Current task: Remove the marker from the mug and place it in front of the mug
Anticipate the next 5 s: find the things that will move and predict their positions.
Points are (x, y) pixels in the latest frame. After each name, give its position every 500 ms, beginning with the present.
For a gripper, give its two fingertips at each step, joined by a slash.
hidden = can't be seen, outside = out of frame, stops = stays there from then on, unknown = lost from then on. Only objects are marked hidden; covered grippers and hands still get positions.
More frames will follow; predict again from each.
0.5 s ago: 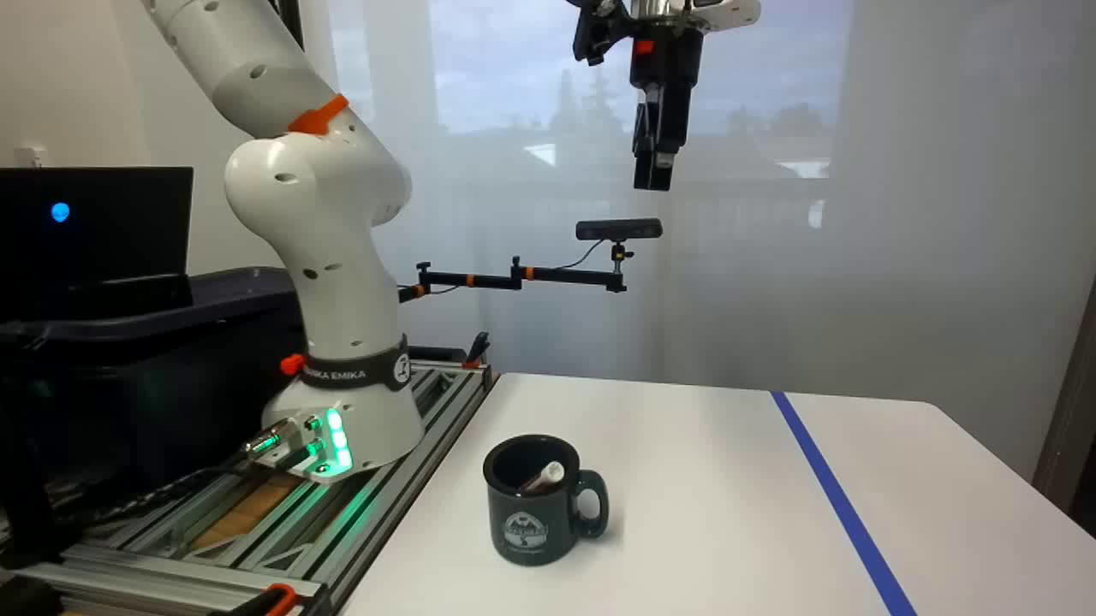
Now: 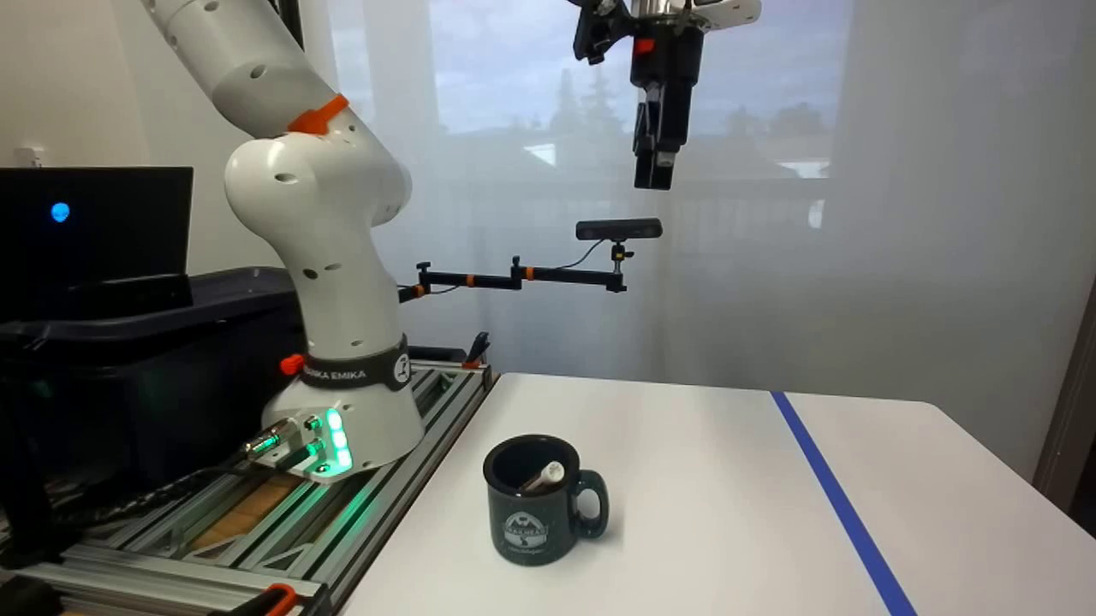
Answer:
red Expo marker: (533, 489) (533, 489) (533, 489) (533, 489) (533, 489) (533, 489) (533, 489) (538, 470) (546, 444) (554, 418) (567, 409)
gripper: (661, 189)/(644, 189) (625, 241)/(622, 229) (568, 320)/(594, 295) (579, 367)/(621, 337) (554, 404)/(602, 373) (529, 436)/(583, 405) (529, 466)/(562, 446) (533, 483)/(552, 471) (545, 475)/(558, 466) (553, 413)/(568, 403) (556, 408)/(574, 397)

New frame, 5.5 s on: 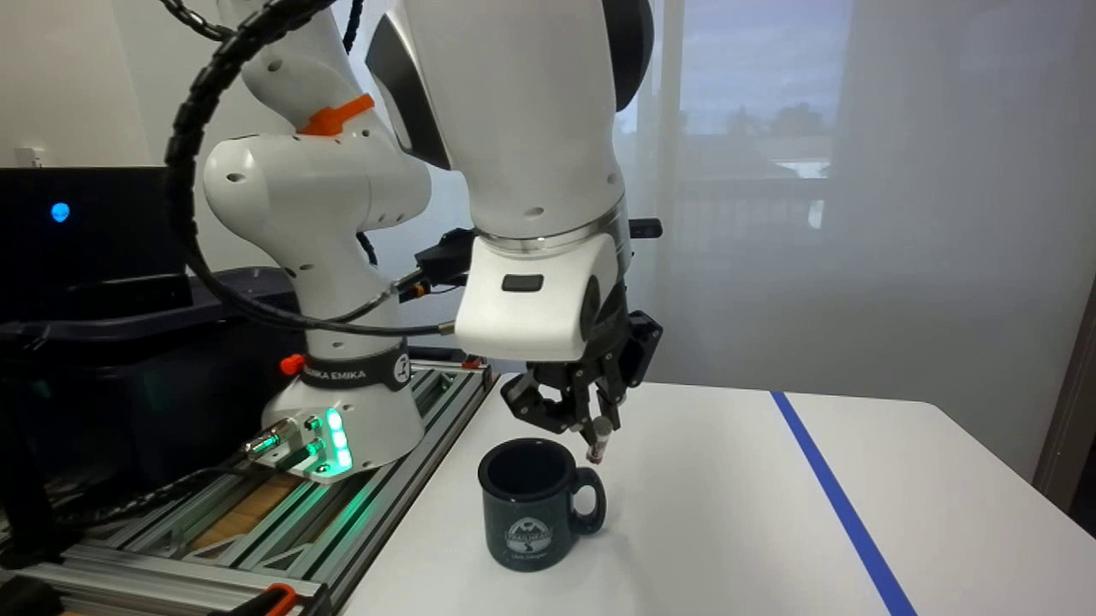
red Expo marker: (599, 438) (604, 452) (608, 472) (613, 500) (611, 533) (616, 549) (632, 542) (626, 548) stops
dark green mug: (534, 503) (534, 503) (532, 504) (526, 505) (513, 507) (504, 508) stops
gripper: (586, 437)/(605, 425) (606, 436)/(623, 425) (600, 476)/(618, 465) (609, 505)/(627, 495) (611, 548)/(629, 538) (631, 575)/(647, 564) (657, 561)/(670, 549) (652, 552)/(665, 539) (652, 496)/(682, 457) (632, 392)/(652, 356) (639, 375)/(657, 344)

